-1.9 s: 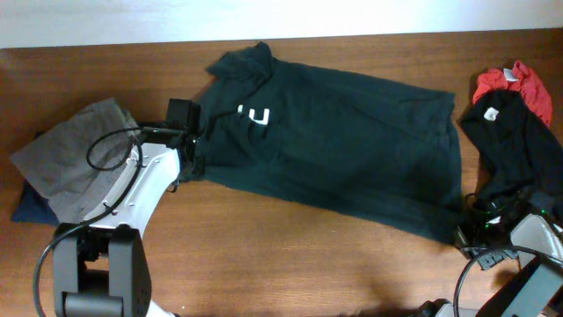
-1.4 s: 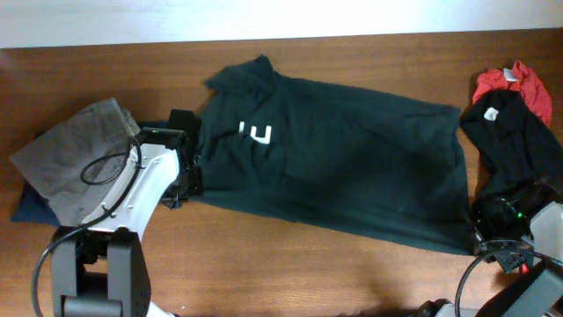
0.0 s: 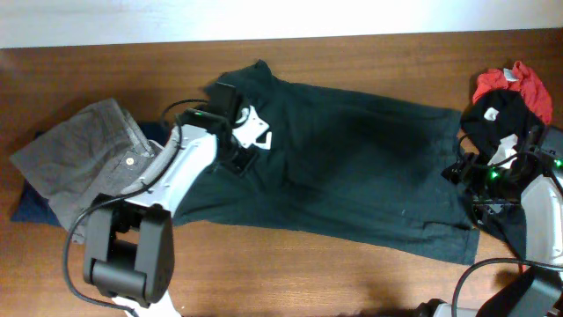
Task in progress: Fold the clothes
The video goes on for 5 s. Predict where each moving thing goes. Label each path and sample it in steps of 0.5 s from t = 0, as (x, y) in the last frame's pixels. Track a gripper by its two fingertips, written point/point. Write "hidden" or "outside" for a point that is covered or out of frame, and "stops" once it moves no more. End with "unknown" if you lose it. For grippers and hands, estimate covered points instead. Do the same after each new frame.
robot's left gripper: (244, 160)/(244, 160) (239, 158)/(239, 158) (222, 119)/(222, 119) (228, 71)/(241, 75) (232, 61)/(248, 63) (264, 56)/(280, 59) (257, 64)/(274, 66) (264, 69)/(264, 69) (264, 57)/(264, 57) (252, 96)/(252, 96) (258, 103)/(258, 103)

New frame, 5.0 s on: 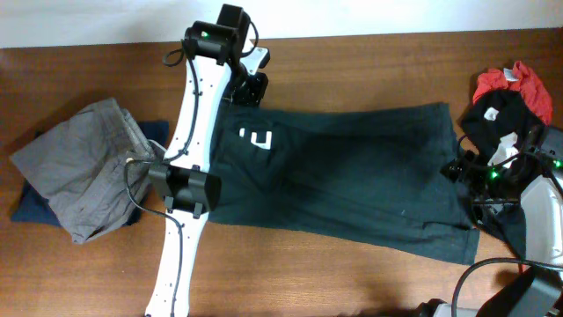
dark green T-shirt: (331, 173) (333, 177) (333, 177) (333, 177) (333, 177) (333, 177) (333, 177) (333, 177) (331, 182) (327, 187) (327, 187)
robot's left gripper: (258, 103)/(258, 103) (252, 125)/(252, 125) (248, 124)/(248, 124) (248, 124)/(248, 124) (248, 124)/(248, 124) (248, 124)/(248, 124) (248, 124)/(248, 124) (243, 122)/(243, 122) (234, 115)/(238, 116) (232, 151)/(237, 153) (226, 147)/(240, 151)
robot's right gripper: (441, 167)/(467, 188) (457, 127)/(479, 141) (437, 118)/(451, 131) (435, 104)/(450, 115) (436, 109)/(452, 120) (435, 107)/(450, 117) (435, 107)/(435, 107) (454, 103)/(454, 103) (453, 134)/(453, 134) (451, 166)/(451, 167) (452, 167)/(452, 167)

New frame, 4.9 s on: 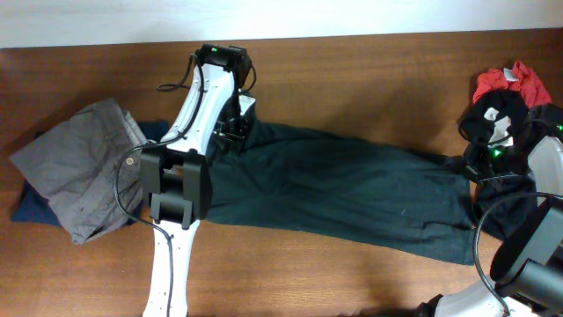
robot's left gripper: (226, 147)/(238, 150) (235, 157)/(239, 158) (229, 147)/(229, 147) (217, 136)/(217, 136) (212, 166)/(218, 167) (207, 133)/(224, 136) (229, 131)/(241, 135) (207, 153)/(217, 156) (202, 148)/(217, 152) (213, 163)/(213, 163) (204, 164)/(204, 164)
robot's right gripper: (452, 167)/(452, 167) (452, 166)/(453, 166) (452, 166)/(453, 166) (449, 174)/(449, 175) (444, 177)/(450, 183) (440, 171)/(457, 185) (434, 163)/(449, 178) (428, 163)/(444, 176) stops

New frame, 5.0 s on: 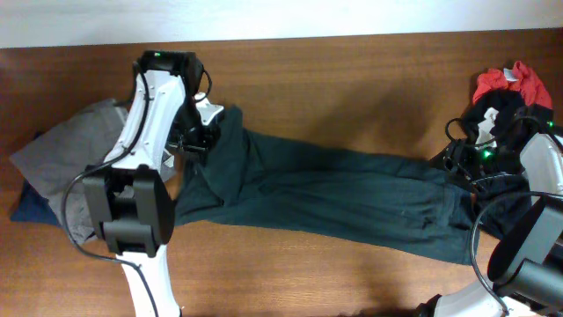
dark green T-shirt: (323, 190) (322, 190) (321, 189) (320, 189) (320, 189) (320, 189) (320, 189) (320, 189) (320, 189) (323, 187) (339, 175)
robot's left gripper: (204, 164)/(204, 164) (199, 170)/(199, 170) (184, 190)/(185, 190) (163, 175)/(183, 176) (203, 116)/(221, 119) (214, 116)/(225, 119) (204, 122)/(204, 122) (198, 123)/(198, 123) stops
robot's right gripper: (428, 163)/(444, 176) (428, 163)/(444, 176) (428, 163)/(444, 176) (429, 162)/(444, 176) (429, 161)/(445, 175) (429, 160)/(445, 173) (437, 157)/(454, 169) (454, 164)/(474, 177) (457, 172)/(472, 184) (466, 168)/(466, 168) (477, 145)/(493, 160)

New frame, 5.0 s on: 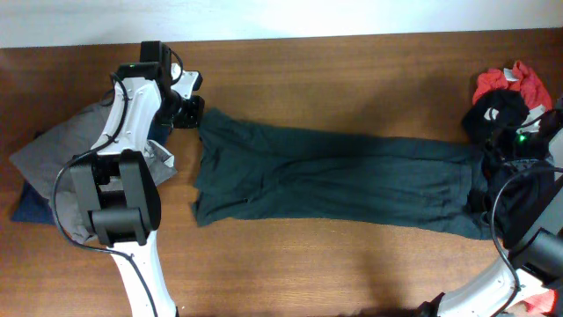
dark green T-shirt: (339, 175) (335, 175) (322, 172) (307, 169) (307, 169) (307, 169) (307, 169) (306, 168) (307, 166) (308, 163) (299, 164)
robot's left gripper: (198, 123)/(198, 123) (191, 123)/(191, 123) (182, 121)/(182, 121) (160, 108)/(175, 106) (155, 105)/(178, 101) (149, 93)/(173, 90) (149, 96)/(174, 92) (150, 97)/(174, 93) (138, 81)/(165, 78) (129, 71)/(158, 69) (131, 71)/(161, 68)
robot's right gripper: (477, 145)/(493, 160) (512, 175)/(512, 176) (518, 186)/(519, 188) (505, 143)/(515, 162) (462, 144)/(489, 162) (449, 162)/(477, 177) (426, 170)/(453, 181) (421, 186)/(421, 186) (464, 143)/(464, 143) (389, 129)/(390, 129) (316, 132)/(342, 132)

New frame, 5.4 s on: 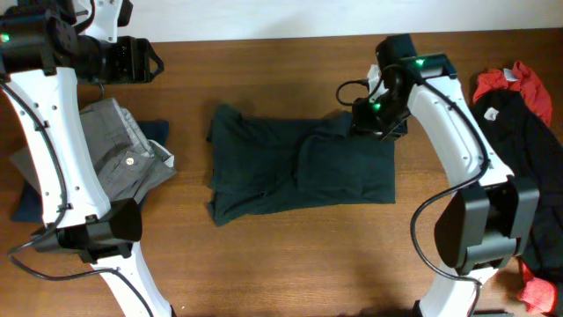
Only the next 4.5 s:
robot's right gripper: (347, 135)/(368, 137) (311, 181)/(336, 170) (310, 188)/(333, 170) (313, 180)/(333, 165) (323, 188)/(323, 188) (315, 183)/(315, 183) (301, 201)/(311, 193) (312, 157)/(331, 153) (294, 136)/(311, 137) (295, 136)/(296, 137)

